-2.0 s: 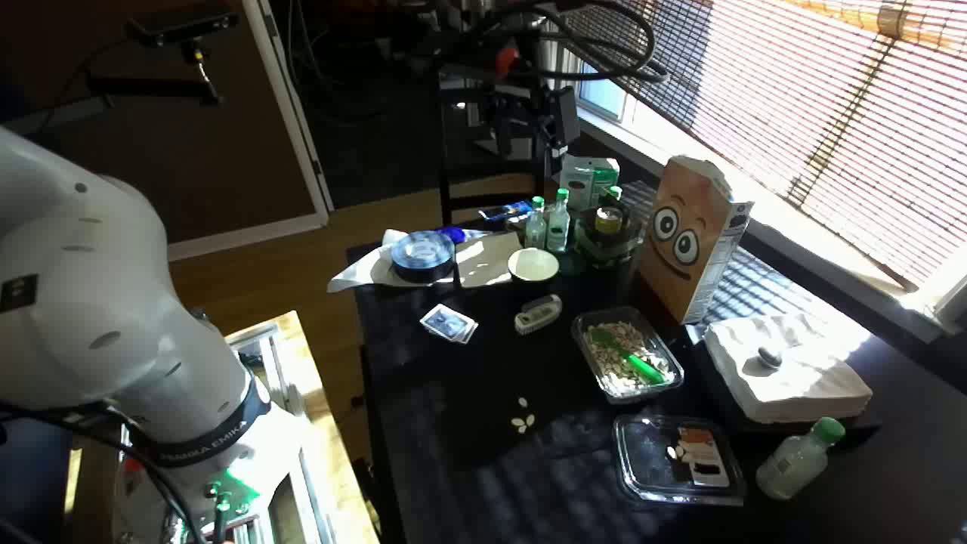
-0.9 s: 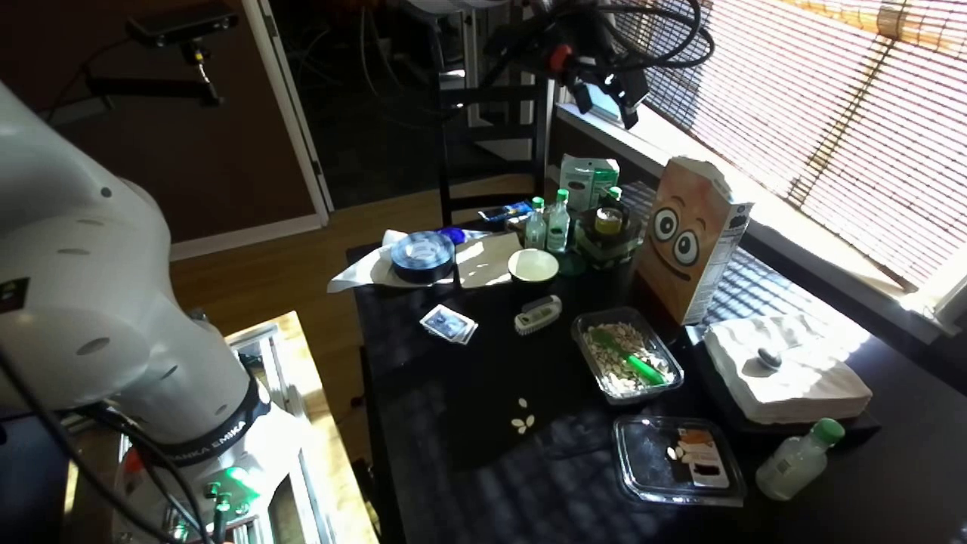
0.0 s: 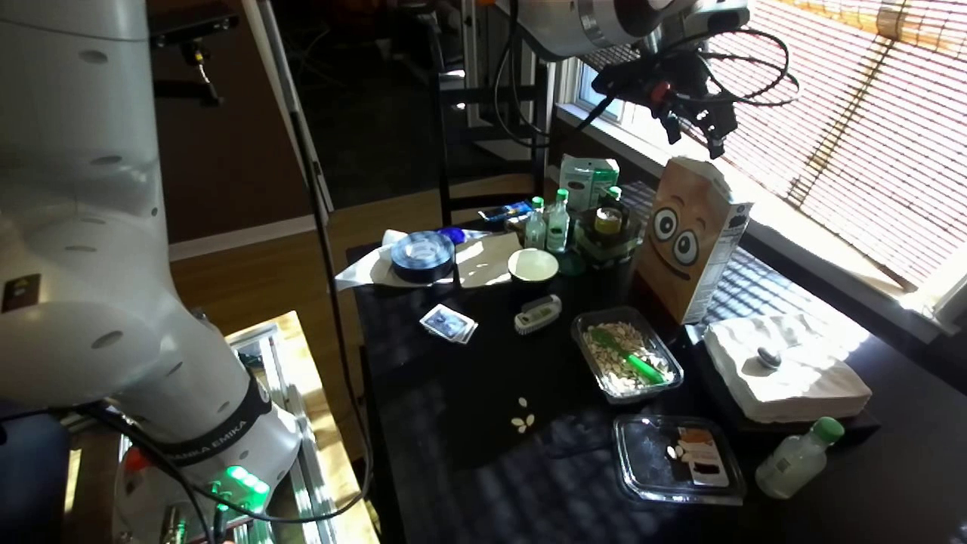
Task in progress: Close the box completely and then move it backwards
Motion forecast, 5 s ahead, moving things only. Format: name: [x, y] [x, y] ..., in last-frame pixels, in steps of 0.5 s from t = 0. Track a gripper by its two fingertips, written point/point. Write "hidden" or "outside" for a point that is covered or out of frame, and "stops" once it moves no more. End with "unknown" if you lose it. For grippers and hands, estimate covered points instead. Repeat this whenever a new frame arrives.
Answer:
gripper: [719, 154]/[680, 141] [721, 154]/[689, 138] [735, 164]/[708, 150] [748, 176]/[722, 162] [735, 186]/[711, 173] [722, 199]/[700, 184] [719, 200]/[699, 186] [716, 206]/[698, 192] [717, 203]/[702, 188] [709, 205]/[694, 190] [725, 186]/[711, 170]

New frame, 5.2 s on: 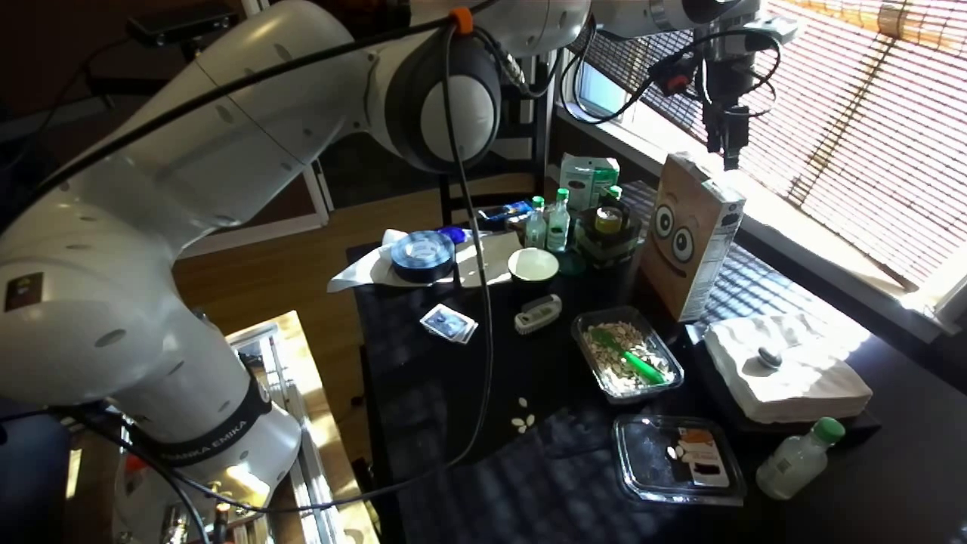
gripper: [731, 170]/[717, 153] [739, 174]/[739, 153] [733, 189]/[744, 173] [701, 205]/[726, 205] [673, 203]/[708, 210] [680, 204]/[726, 210] [712, 201]/[768, 203] [721, 205]/[775, 201] [721, 208]/[771, 199] [719, 207]/[763, 199] [721, 210]/[760, 203]

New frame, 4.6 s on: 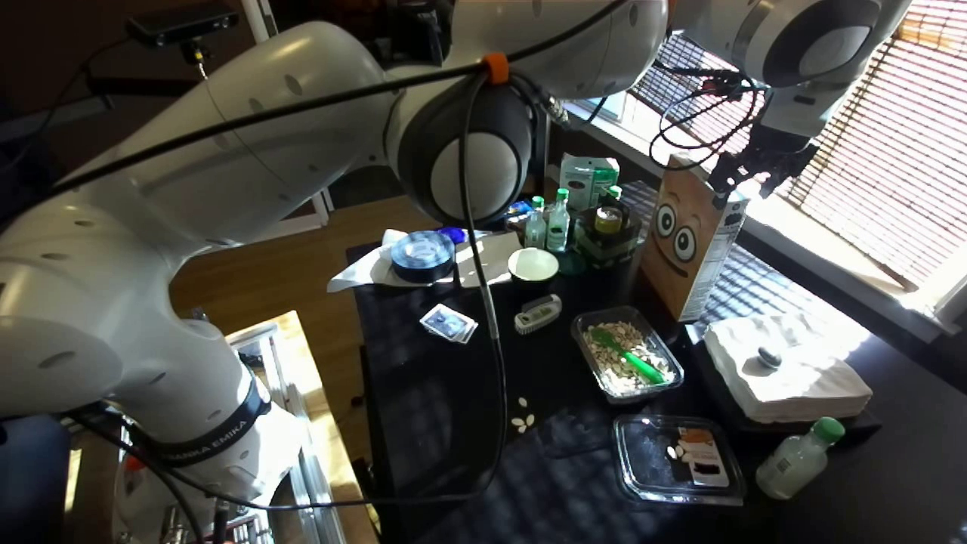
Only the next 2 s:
orange cereal box with cartoon face: [692, 237] [692, 237] [694, 239] [714, 243] [752, 216]
gripper: [720, 208]/[762, 200] [722, 211]/[761, 204] [729, 213]/[755, 208] [749, 209]/[778, 205] [793, 166]/[829, 164]

